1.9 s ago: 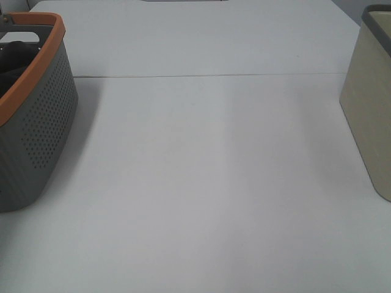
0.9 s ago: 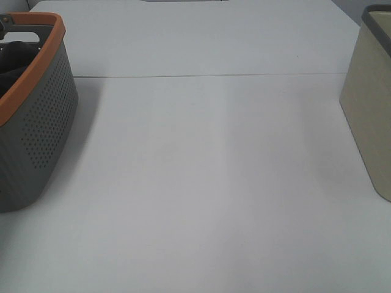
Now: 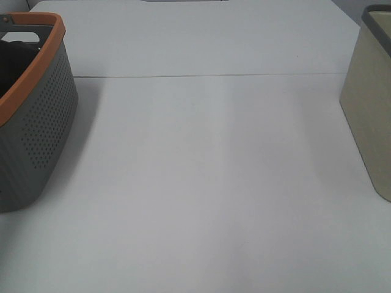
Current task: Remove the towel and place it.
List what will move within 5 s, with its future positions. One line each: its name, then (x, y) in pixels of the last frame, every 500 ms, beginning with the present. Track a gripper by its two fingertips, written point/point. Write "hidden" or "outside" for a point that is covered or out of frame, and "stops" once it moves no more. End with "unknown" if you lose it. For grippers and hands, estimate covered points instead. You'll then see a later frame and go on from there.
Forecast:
dark navy towel: (10, 67) (7, 73) (3, 78) (85, 60) (167, 42) (212, 40) (229, 48) (236, 45) (228, 42) (233, 47) (234, 56)
right gripper: outside outside outside outside outside (282, 53)/(310, 36) (235, 50)/(259, 36) (211, 62)/(238, 47) (202, 79)/(231, 61) (204, 78)/(227, 65) (221, 86)/(232, 80)

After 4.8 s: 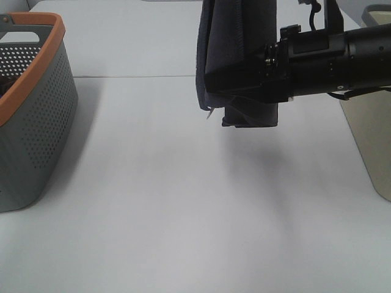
dark navy towel: (238, 54) (229, 59) (245, 65) (236, 56) (210, 44) (211, 54) (207, 92) (209, 117) (211, 138) (213, 147) (209, 155)
left gripper: outside outside outside outside outside (160, 29)/(166, 28) (134, 82)/(140, 84) (124, 133)/(130, 135) (118, 178)/(124, 180) (113, 181)/(126, 187) (98, 166)/(134, 186)
right gripper: (206, 82)/(221, 73) (243, 91)/(249, 91) (309, 51)/(313, 54) outside outside (249, 47)/(254, 49) (271, 88)/(276, 91) (286, 123)/(291, 125) (299, 155)/(305, 156) (305, 175)/(316, 173) (291, 177)/(325, 167)

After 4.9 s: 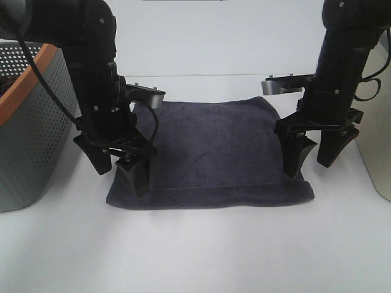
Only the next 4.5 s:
left gripper: (103, 174)/(141, 195) (70, 115)/(94, 126) (37, 55)/(47, 57) outside outside outside outside outside outside outside

